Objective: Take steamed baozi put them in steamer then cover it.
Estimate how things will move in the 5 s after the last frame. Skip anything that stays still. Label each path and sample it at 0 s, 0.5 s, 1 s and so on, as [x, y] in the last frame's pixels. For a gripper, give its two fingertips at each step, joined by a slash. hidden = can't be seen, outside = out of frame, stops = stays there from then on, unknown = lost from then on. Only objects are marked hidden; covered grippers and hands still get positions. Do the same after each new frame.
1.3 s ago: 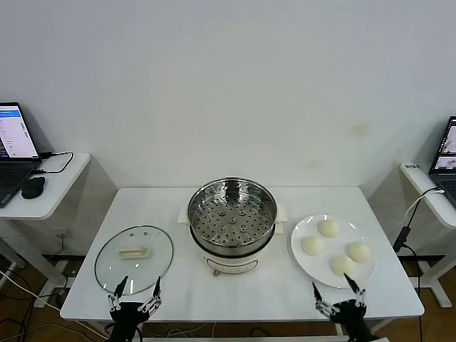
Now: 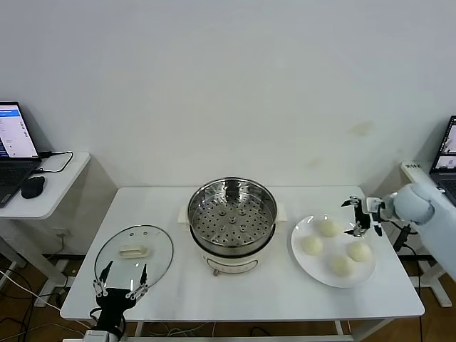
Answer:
white baozi: [328, 228] [328, 228] [328, 228] [328, 228] [328, 226] [318, 192] [283, 173] [246, 183] [233, 194] [230, 197] [230, 198]
robot's left gripper: [113, 262]/[146, 266] [106, 259]/[140, 262] [104, 259]/[138, 263] [106, 260]/[140, 264] [106, 261]/[140, 264] [108, 258]/[142, 262] [108, 252]/[141, 257] [103, 252]/[137, 256] [104, 251]/[138, 254] stops
robot's right gripper: [344, 209]/[346, 233] [338, 215]/[343, 238] [332, 215]/[336, 236] [331, 220]/[334, 237] [332, 221]/[334, 232] [325, 186]/[328, 199] [277, 158]/[283, 172] [237, 181]/[248, 192] [228, 191]/[242, 198] [223, 193]/[243, 202] [227, 176]/[249, 190]

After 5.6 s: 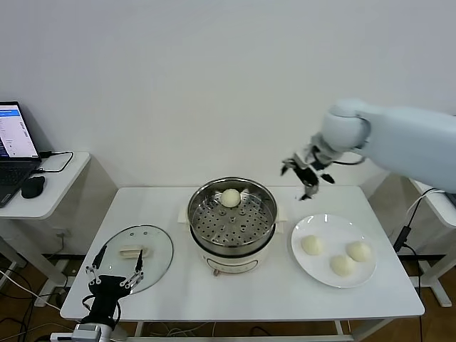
white baozi: [312, 245] [312, 245] [312, 245] [312, 245] [312, 245] [310, 240] [299, 209] [272, 183] [225, 195] [212, 210] [209, 214]
robot's left gripper: [105, 246]/[141, 251] [102, 244]/[138, 248] [99, 246]/[135, 250] [99, 246]/[134, 250] [100, 247]/[135, 250] [100, 247]/[136, 250] [102, 243]/[138, 247] [102, 239]/[138, 244] [96, 240]/[133, 244] stops
robot's right gripper: [291, 178]/[306, 203] [322, 209]/[332, 234] [322, 225]/[329, 249] [316, 232]/[322, 254] [312, 236]/[317, 256] [313, 236]/[316, 249] [313, 208]/[316, 222] [271, 172]/[273, 188] [225, 191]/[225, 206] [215, 205]/[215, 220] [212, 205]/[210, 223]

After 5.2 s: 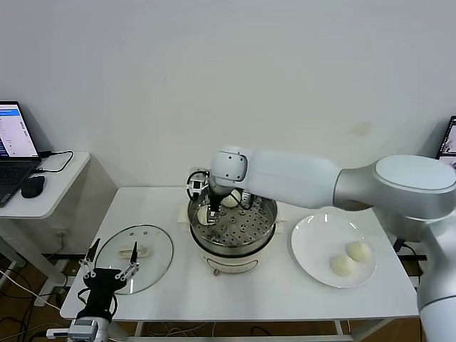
white baozi: [343, 265] [343, 265] [343, 265] [343, 265] [343, 265] [344, 265] [341, 262] [336, 239] [307, 182] [256, 193] [231, 218]
robot's left gripper: [98, 239]/[135, 243] [103, 235]/[140, 239] [105, 235]/[142, 240] [101, 238]/[137, 243] [98, 241]/[135, 245] [97, 241]/[134, 245] [97, 240]/[134, 245] [97, 237]/[134, 242] [97, 235]/[135, 239] [91, 235]/[129, 238] [89, 237]/[127, 239]
robot's right gripper: [213, 198]/[211, 221] [248, 182]/[250, 208] [313, 202]/[321, 229] [343, 235]/[353, 262] [349, 251]/[359, 278] [345, 254]/[353, 279] [339, 255]/[345, 274] [336, 232]/[341, 249] [306, 174]/[311, 193] [249, 184]/[258, 201] [224, 213]/[240, 225]

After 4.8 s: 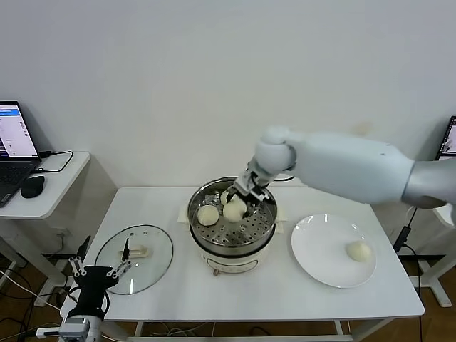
white baozi: [234, 210] [227, 230] stops
white baozi: [359, 251] [359, 251] [359, 251] [359, 251] [359, 251] [359, 251] [359, 250] [358, 248] [358, 245] [354, 236] [329, 203]
robot's left gripper: [89, 236]/[127, 239] [91, 238]/[128, 241] [91, 236]/[129, 239] [92, 232]/[130, 236] [101, 233]/[137, 238] [100, 237]/[137, 242] [98, 239]/[135, 243] [100, 240]/[136, 244] [100, 241]/[136, 245] [99, 238]/[135, 242] [104, 233]/[139, 238]
robot's right gripper: [230, 203]/[244, 218] [220, 224]/[238, 234] [215, 227]/[240, 239] [250, 186]/[270, 206] [320, 187]/[330, 212] [351, 219]/[359, 244] [358, 233]/[365, 257] [358, 240]/[364, 261] [358, 242]/[362, 259] [358, 236]/[362, 249] [334, 196]/[337, 211]

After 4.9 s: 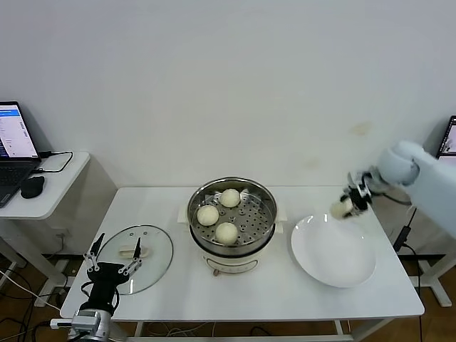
white baozi: [341, 209] [283, 182] [268, 197] [252, 212] stops
robot's left gripper: [102, 234]/[138, 239] [106, 232]/[141, 237] [100, 233]/[136, 238] [101, 234]/[136, 238] [101, 234]/[137, 238] [102, 232]/[138, 236] [105, 236]/[141, 240] [106, 243]/[141, 248] [105, 248]/[129, 262] [116, 251]/[126, 268] [120, 238]/[126, 255]
robot's right gripper: [343, 206]/[347, 220] [287, 176]/[288, 191] [255, 194]/[255, 208] [257, 206]/[256, 220] [258, 204]/[257, 223] [258, 185]/[253, 209] [261, 166]/[246, 189] [307, 173]/[281, 186] [383, 231]/[352, 232] [416, 269]/[381, 265] [427, 288]/[390, 282]

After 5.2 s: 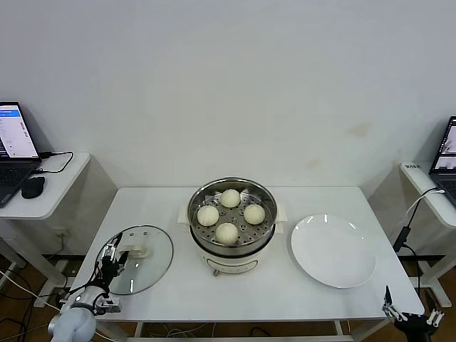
glass lid with cream handle: [134, 259] [134, 257] [134, 254] [129, 246] [121, 234] [124, 222] [164, 209] [200, 205] [225, 207] [231, 210] [232, 212]
robot's left gripper: [122, 235]/[128, 252] [124, 227]/[130, 244] [129, 229]/[132, 239] [131, 233]/[131, 235] [120, 225]/[121, 226] [109, 202]/[110, 204] [148, 183]/[149, 185] [190, 179]/[191, 180] [219, 179]/[219, 181] [229, 183]/[229, 185] [231, 186]/[231, 188]
robot's right gripper: [430, 293]/[393, 287] [428, 299]/[391, 292] [420, 303]/[384, 297] [418, 304]/[382, 298] [415, 303]/[379, 298] [407, 299]/[372, 296] [399, 294]/[364, 292] [392, 291]/[358, 289] [384, 292]/[351, 291] [379, 293]/[346, 293] [377, 294]/[344, 294]

